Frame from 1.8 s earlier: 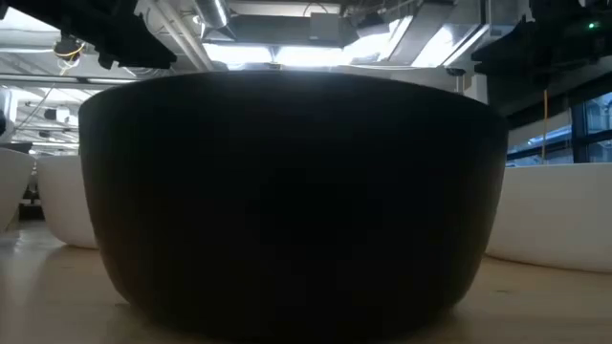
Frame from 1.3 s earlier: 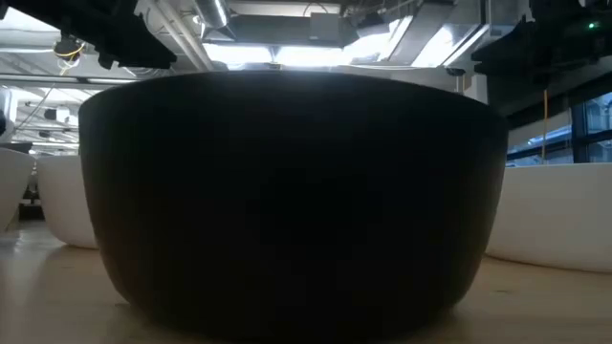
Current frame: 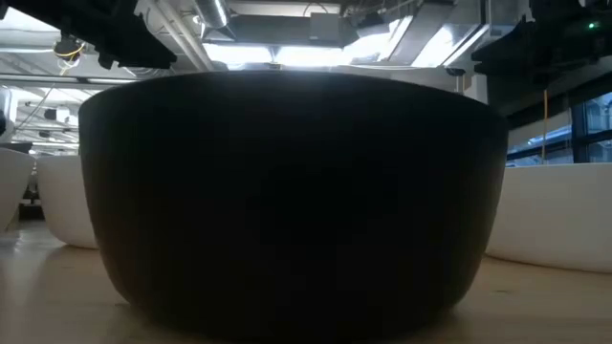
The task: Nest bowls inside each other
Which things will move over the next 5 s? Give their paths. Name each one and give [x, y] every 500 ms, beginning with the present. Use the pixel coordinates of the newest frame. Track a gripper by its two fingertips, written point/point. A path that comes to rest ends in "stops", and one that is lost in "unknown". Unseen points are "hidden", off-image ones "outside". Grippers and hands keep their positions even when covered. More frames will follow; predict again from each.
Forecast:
robot's right gripper: [474, 51]/[477, 62] [474, 50]/[477, 61] [474, 51]/[477, 61] [474, 51]/[477, 61] [474, 34]/[474, 48] [453, 31]/[454, 43] [463, 73]/[472, 82] [465, 119]/[478, 123] [481, 163]/[496, 162] [483, 194]/[497, 194] [482, 200]/[484, 200]

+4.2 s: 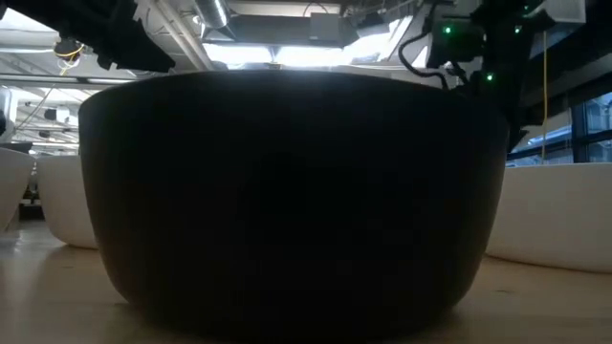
black bowl: [293, 204] [293, 204] [293, 204] [293, 204] [293, 204] [293, 204] [293, 204] [299, 203] [305, 202] stops
gray bowl: hidden hidden hidden hidden [409, 40] [369, 37] [330, 35] [311, 99] [308, 164] stops
robot's left gripper: [168, 69]/[173, 65] [168, 70]/[173, 66] [168, 70]/[173, 66] [167, 73]/[172, 69] [165, 77]/[170, 73] [165, 77]/[170, 73] [165, 77]/[170, 73] [156, 92]/[161, 88] stops
robot's right gripper: [476, 173]/[490, 173] [477, 199]/[490, 200] [479, 199]/[479, 199] [436, 137]/[436, 137] [420, 76]/[420, 76] [369, 60]/[369, 60] [356, 84]/[356, 84] [338, 133]/[338, 133] [322, 127]/[334, 146] [279, 81]/[289, 98] [310, 143]/[312, 149]

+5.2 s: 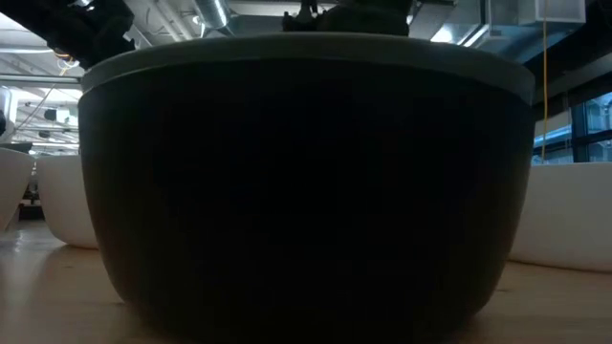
black bowl: [305, 202] [305, 202] [305, 202] [305, 202] [305, 202] [305, 202] [305, 202] [307, 202] [369, 210] [367, 210] [356, 210]
gray bowl: [308, 164] [308, 164] [308, 164] [308, 164] [308, 164] [308, 164] [308, 164] [309, 140] [370, 155] [368, 177] [356, 184]
white bowl: hidden hidden hidden hidden hidden hidden [314, 14] [314, 26] [370, 61] [368, 111] [356, 150]
robot's right gripper: [320, 152]/[322, 157] [325, 162]/[326, 169] [327, 181]/[328, 185] [325, 204]/[325, 204] [322, 155]/[323, 156] [301, 51]/[301, 51] outside outside [310, 10]/[310, 11] [327, 117]/[327, 117] [318, 131]/[320, 133]

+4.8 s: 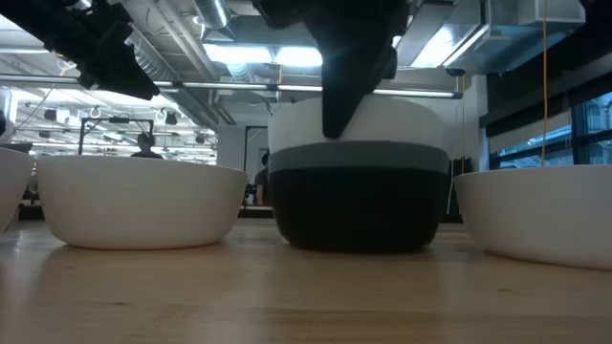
white bowl: [359, 137] [352, 170] stops
robot's right gripper: [327, 135]/[327, 135] [312, 128]/[322, 135] [350, 32]/[361, 44] outside/[430, 7] [487, 69]/[498, 80] [561, 138]/[572, 148] [591, 170]/[604, 179] [603, 187]/[607, 191] [576, 182]/[586, 188] [550, 171]/[566, 182] [516, 141]/[531, 149]

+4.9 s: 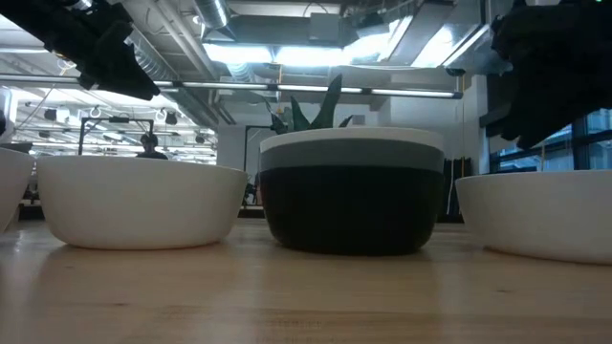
black bowl: [352, 210] [352, 210] [352, 210] [352, 210] [352, 210] [352, 210] [338, 210] [328, 209] [343, 210] [368, 210] [383, 211]
gray bowl: [352, 183] [352, 183] [352, 183] [352, 183] [352, 183] [352, 183] [338, 183] [328, 183] [343, 183] [368, 183] [383, 183]
white bowl: [352, 170] [352, 170] [352, 170] [352, 170] [352, 170] [352, 170] [338, 170] [328, 170] [343, 169] [369, 168] [384, 168]
white bowl: [557, 216] [557, 216] [557, 216] [557, 216] [554, 216] [569, 216] [502, 156] [409, 80] [370, 83] [372, 127] [385, 151]
white bowl: [142, 202] [142, 202] [142, 202] [142, 202] [142, 202] [142, 202] [132, 202] [126, 202] stops
robot's right gripper: [508, 137]/[524, 146] [588, 160]/[602, 166] outside outside outside outside [524, 135]/[524, 135] [421, 68]/[421, 68] [378, 108]/[378, 108] [400, 144]/[400, 144] [398, 141]/[404, 146]

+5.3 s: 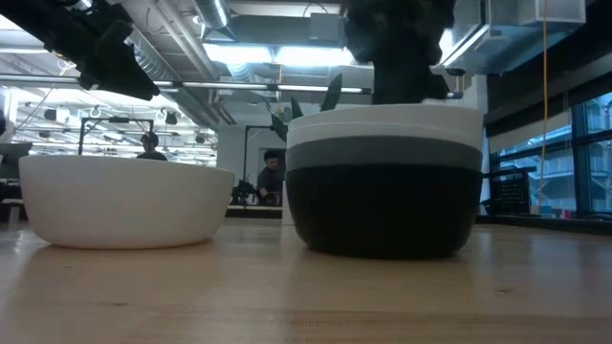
robot's right gripper: [373, 117]/[383, 126] [414, 10]/[421, 26] outside outside outside outside outside outside outside outside outside

